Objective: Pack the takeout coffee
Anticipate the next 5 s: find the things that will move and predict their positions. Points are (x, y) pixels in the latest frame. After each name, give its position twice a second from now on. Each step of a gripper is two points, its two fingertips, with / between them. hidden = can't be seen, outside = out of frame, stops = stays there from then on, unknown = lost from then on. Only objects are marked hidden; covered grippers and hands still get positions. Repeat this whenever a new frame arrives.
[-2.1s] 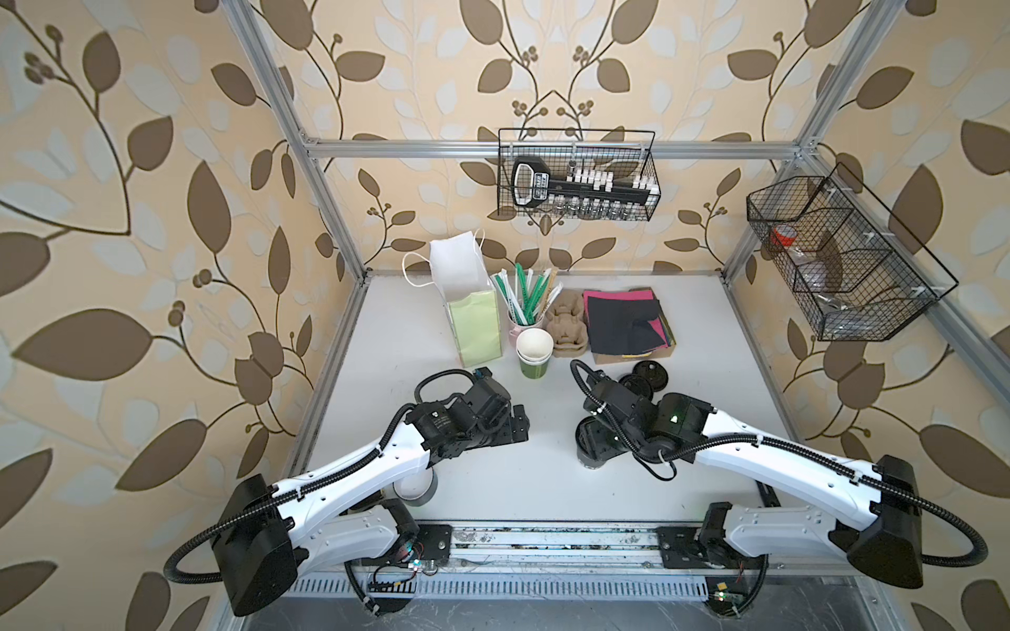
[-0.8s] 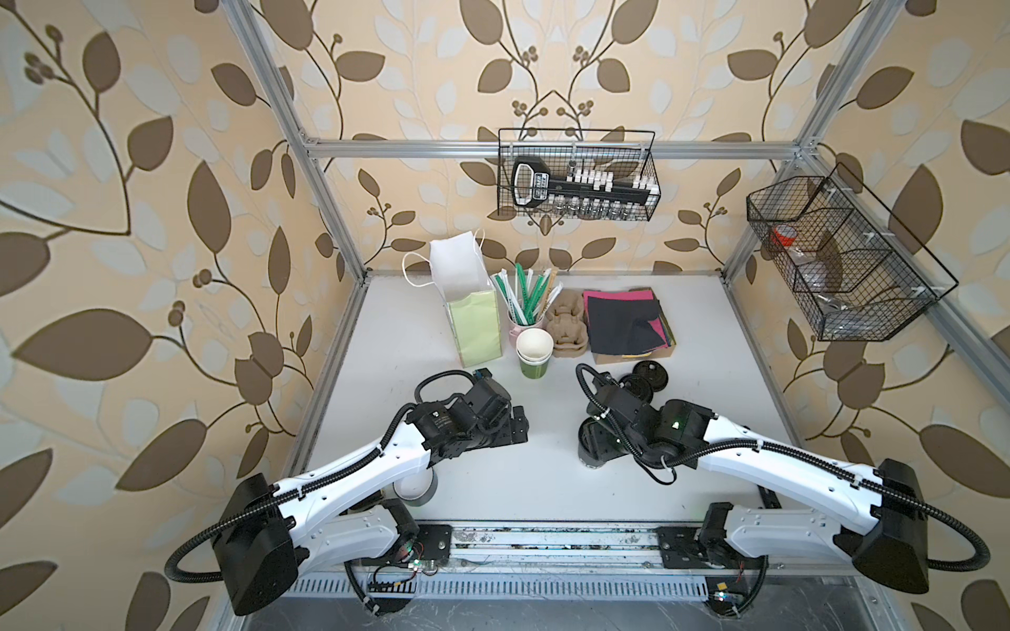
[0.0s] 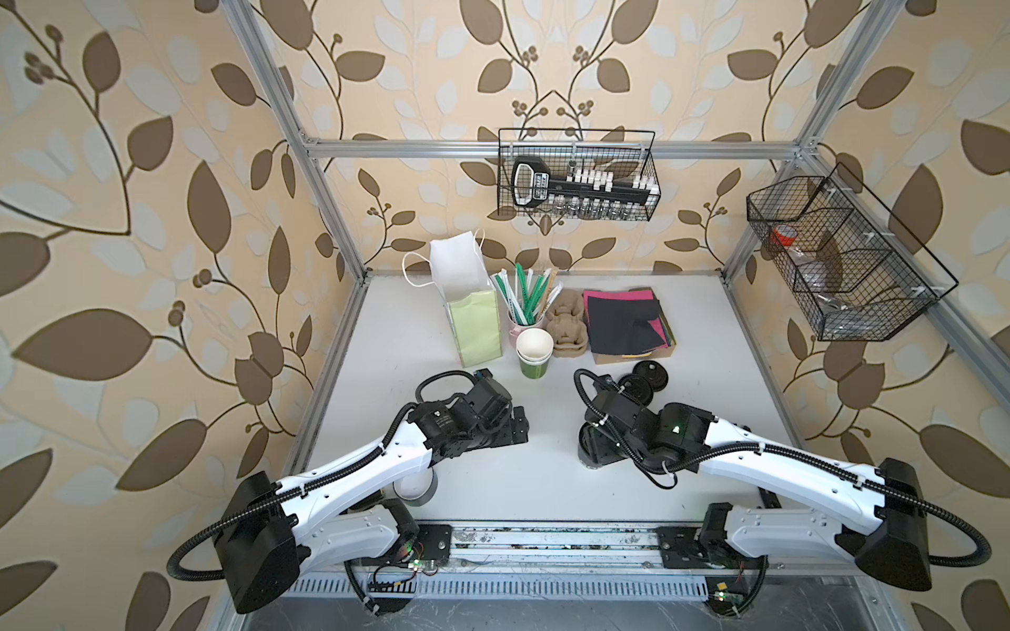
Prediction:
robot's left gripper: (487, 433)/(527, 426) (488, 433)/(527, 427) (488, 434)/(527, 427) (488, 434)/(527, 427) (487, 436)/(526, 429) (487, 436)/(526, 429) (487, 436)/(526, 429) (487, 436)/(526, 429) (488, 437)/(528, 431) (496, 441)/(535, 435) (506, 443)/(544, 437)

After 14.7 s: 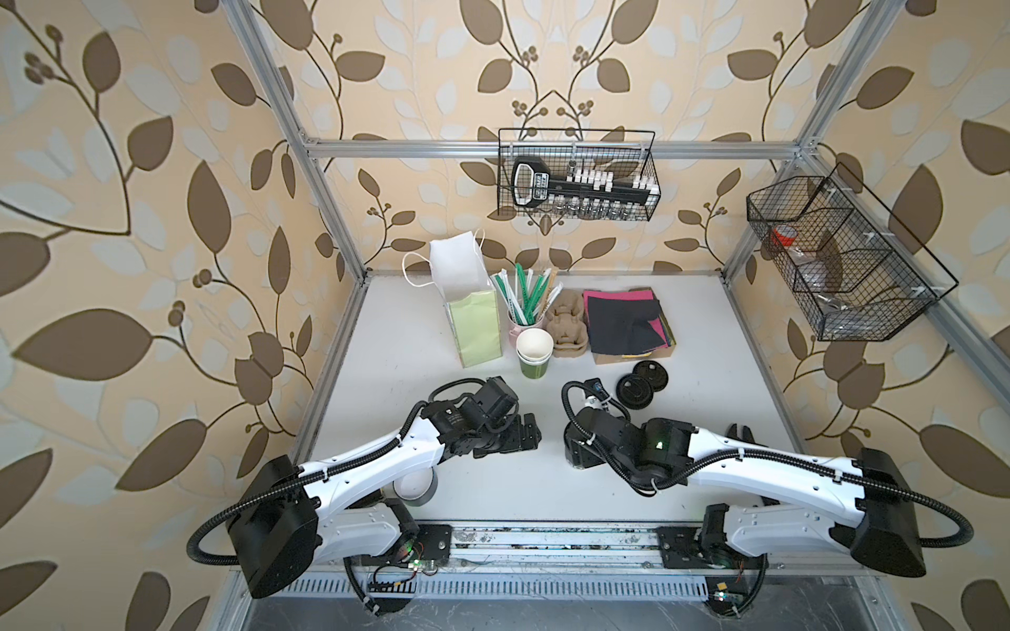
robot's left gripper: (501, 444)/(540, 437) (520, 432)/(558, 424) (527, 433)/(565, 426) (528, 434)/(565, 427) (528, 434)/(564, 427) (523, 423)/(562, 416) (513, 419)/(553, 412) (509, 424)/(548, 417) (509, 424)/(548, 418) (514, 428)/(553, 422) (524, 435)/(563, 430)

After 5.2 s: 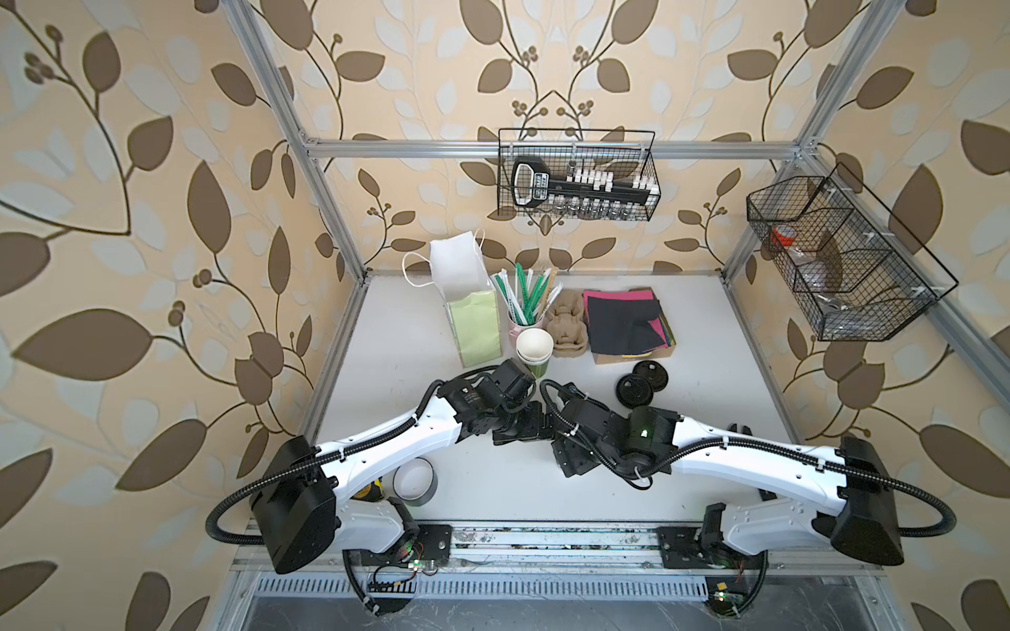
robot's right gripper: (557, 453)/(591, 435) (556, 453)/(590, 435) (556, 453)/(590, 435) (554, 449)/(588, 430) (549, 442)/(581, 424) (551, 444)/(583, 426) (554, 447)/(586, 429) (554, 448)/(587, 430) (554, 447)/(587, 427) (560, 440)/(593, 420) (584, 425)/(616, 415)

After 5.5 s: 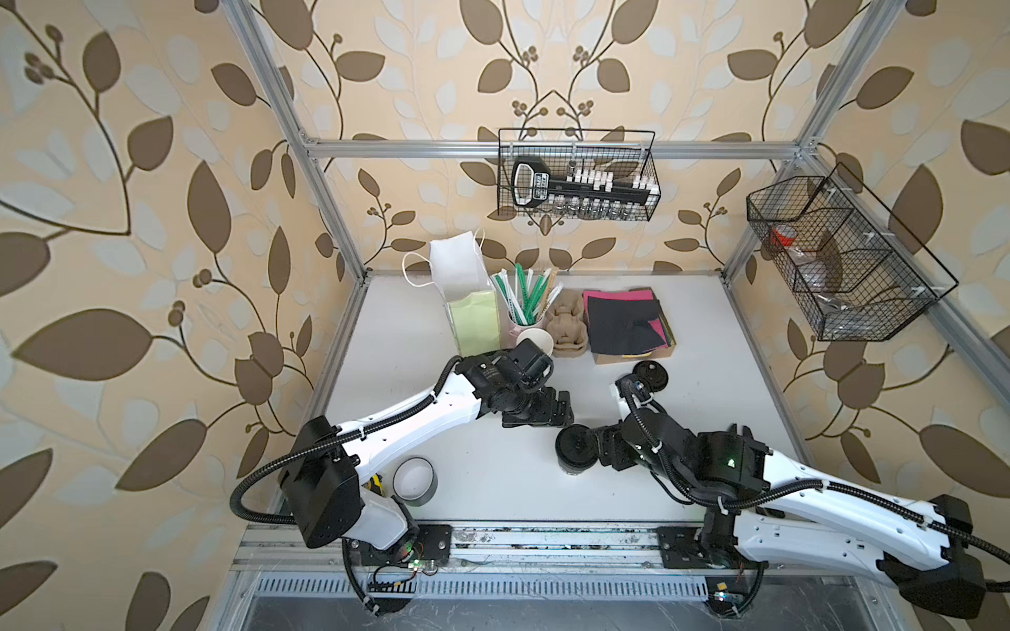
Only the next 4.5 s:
robot's left gripper: (533, 421)/(573, 420) (500, 411)/(543, 416) (445, 393)/(492, 403) (429, 397)/(476, 403) stops
robot's right gripper: (589, 433)/(619, 424) (592, 438)/(624, 428) (586, 426)/(631, 420) (572, 445)/(613, 433) (556, 445)/(596, 431) (559, 450)/(596, 437) (559, 450)/(594, 437) (561, 451)/(594, 438) (565, 445)/(597, 434) (569, 446)/(600, 436)

